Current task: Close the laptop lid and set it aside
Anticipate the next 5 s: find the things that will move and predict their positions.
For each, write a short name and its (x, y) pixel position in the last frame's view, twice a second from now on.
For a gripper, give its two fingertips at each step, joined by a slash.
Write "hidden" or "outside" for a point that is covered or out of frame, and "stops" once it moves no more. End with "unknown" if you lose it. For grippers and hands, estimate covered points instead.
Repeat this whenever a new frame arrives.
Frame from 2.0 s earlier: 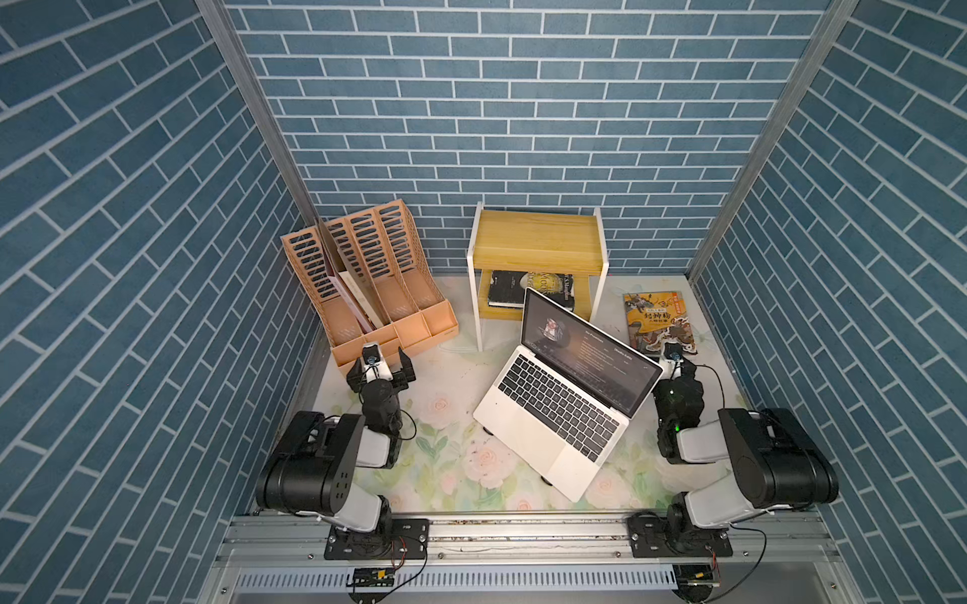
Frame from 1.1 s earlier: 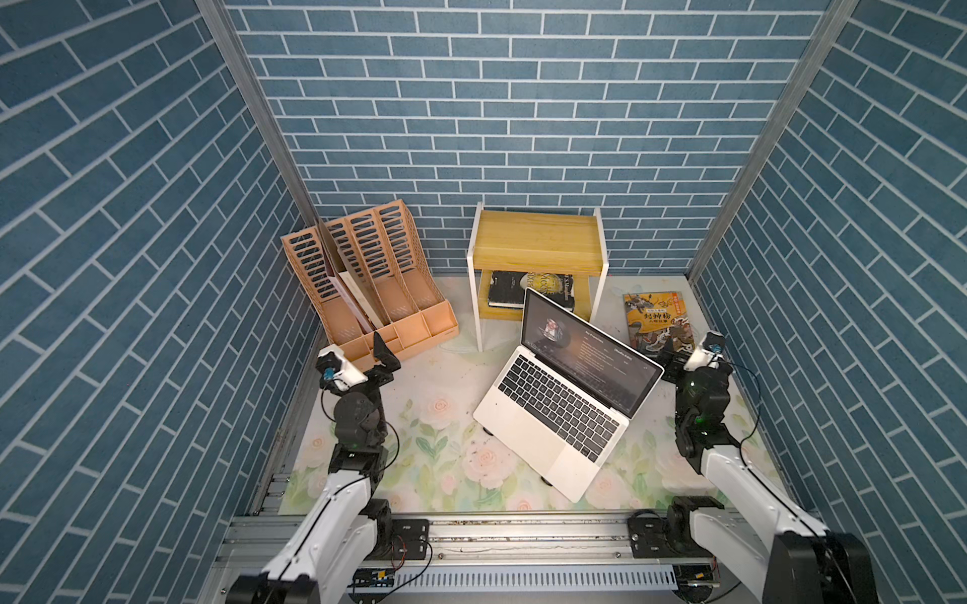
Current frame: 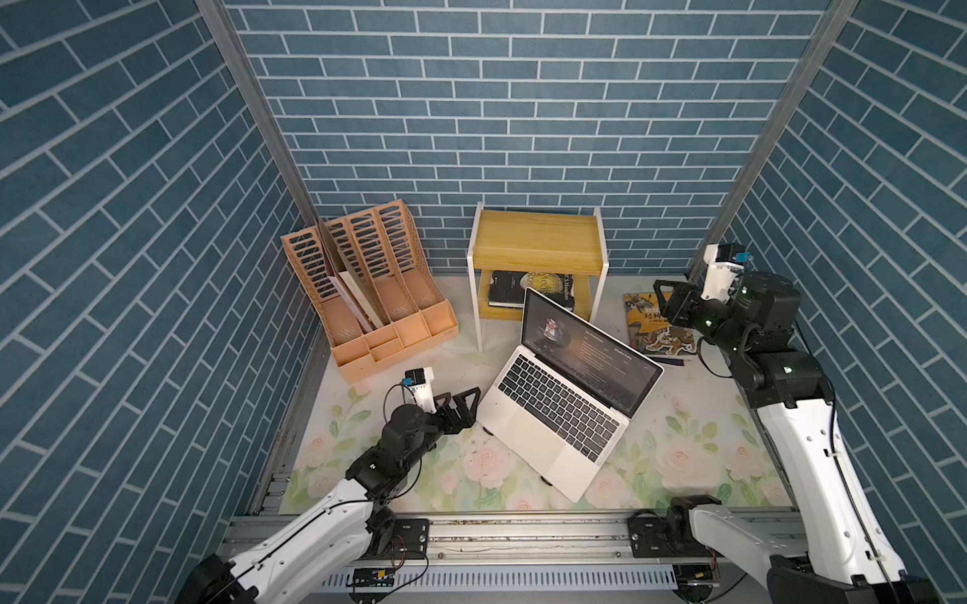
silver laptop: (568, 388) (568, 388) (567, 390) (561, 399) (550, 412) (549, 415) stops
robot's left gripper: (451, 394)/(479, 390) (469, 404)/(498, 399) (456, 402)/(487, 387) (411, 399)/(441, 372) (400, 376)/(428, 354) (444, 360)/(472, 356) (467, 368)/(496, 366) (468, 373)/(498, 368) (466, 387)/(497, 380) (443, 382)/(476, 372) (455, 374)/(479, 368)
robot's right gripper: (656, 283)/(674, 287) (623, 307)/(632, 307) (602, 328)/(611, 326) (577, 341)/(585, 337) (549, 357)/(557, 352) (535, 383)/(542, 379) (540, 393)/(546, 391) (550, 390)/(557, 388) (567, 383)/(579, 381) (547, 405)/(551, 403) (534, 424)/(536, 423)

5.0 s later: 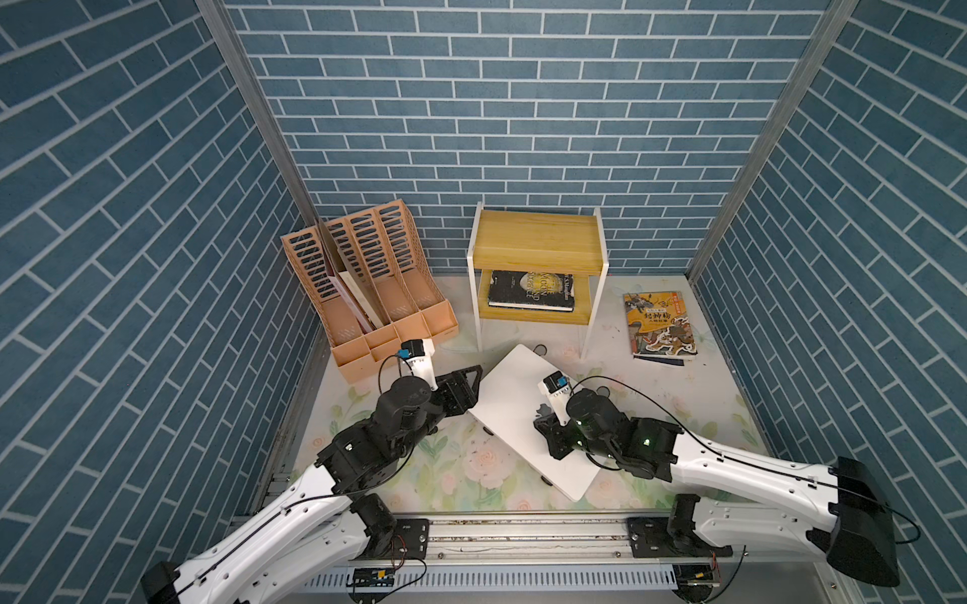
robot's left gripper: (457, 375)/(481, 368) (467, 395)/(499, 387) (472, 407)/(504, 398) (470, 403)/(502, 395) (470, 406)/(504, 398) (470, 403)/(504, 395) (473, 402)/(507, 395) (477, 404)/(510, 398) (480, 403)/(512, 396) (482, 403)/(513, 395) (463, 389)/(498, 380)
robot's right gripper: (535, 425)/(537, 423) (547, 423)/(551, 421) (558, 421)/(565, 419) (567, 414)/(591, 409) (603, 391)/(641, 396) (591, 421)/(621, 425) (587, 425)/(605, 427) (591, 426)/(599, 428) (588, 426)/(593, 426) (586, 422)/(588, 422) (585, 421)/(587, 421)

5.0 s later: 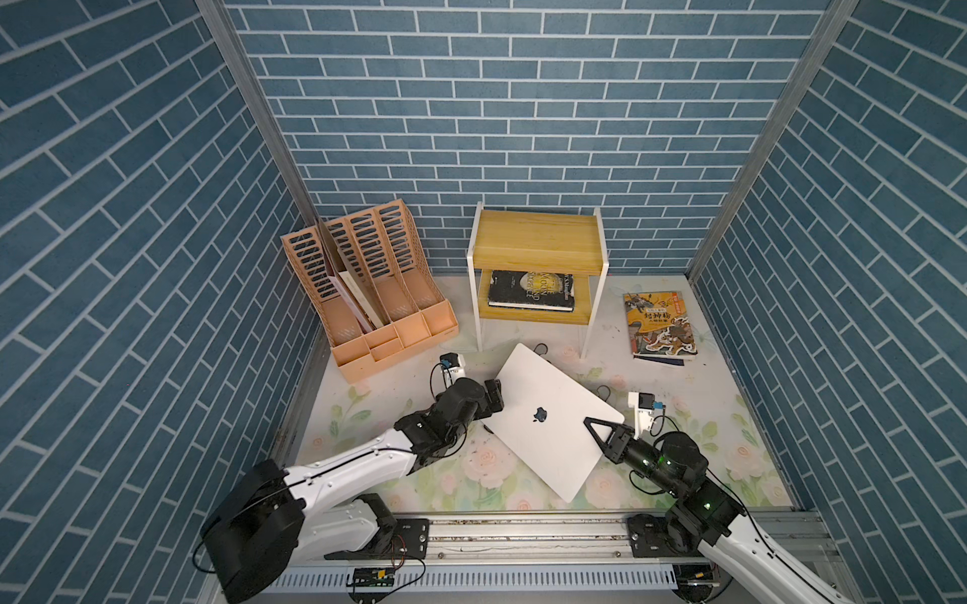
silver laptop: (544, 420) (543, 417) (544, 408) (536, 394) (554, 331) (565, 278) (555, 258) (541, 252) (535, 254) (532, 254) (529, 248)
robot's left gripper: (465, 391)/(499, 382) (437, 376)/(469, 367) (423, 379)/(454, 368) (391, 381)/(417, 370) (386, 381)/(411, 369) (394, 379)/(420, 368) stops
robot's right gripper: (585, 421)/(587, 421) (584, 417)/(586, 417) (587, 406)/(588, 406) (588, 394)/(588, 393) (618, 349)/(617, 347) (619, 306)/(618, 306) (594, 289)/(593, 291) (573, 284)/(571, 288) (567, 271)/(562, 280) (563, 265)/(554, 282) (553, 254)/(543, 276)

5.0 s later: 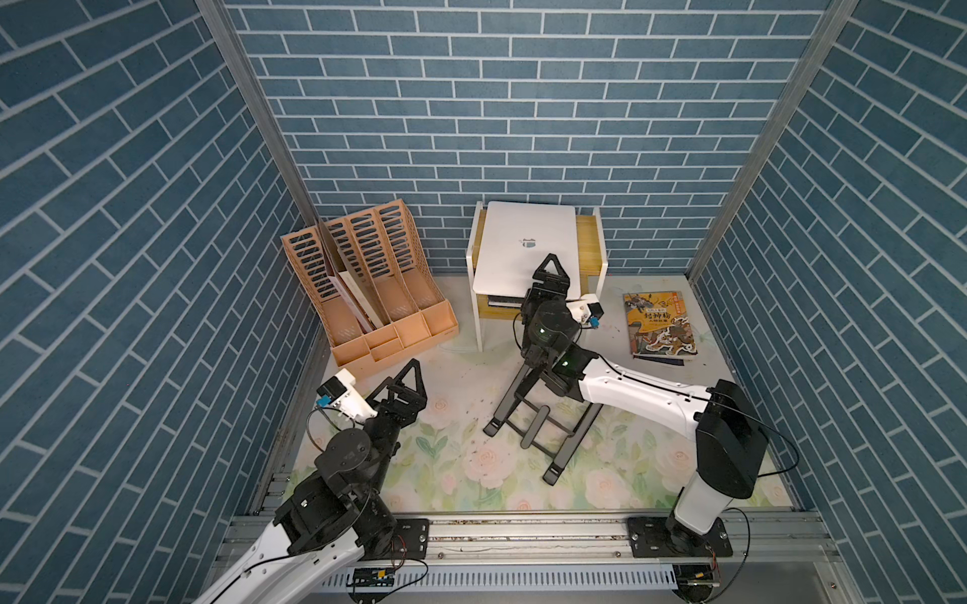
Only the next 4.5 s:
robot's left gripper: (393, 378)/(418, 361) (392, 378)/(417, 361) (391, 378)/(418, 361) (402, 372)/(435, 361) (412, 366)/(453, 359) (367, 371)/(409, 355) (349, 380)/(390, 364) (352, 369)/(392, 355) (359, 367)/(398, 357) (359, 361)/(398, 351)
robot's right gripper: (553, 254)/(543, 276) (550, 249)/(543, 273) (547, 267)/(545, 295) (573, 307)/(578, 329) (620, 345)/(645, 359) (658, 338)/(701, 357) (667, 356)/(708, 372) (663, 355)/(703, 369) (645, 354)/(685, 360) (644, 353)/(684, 359)

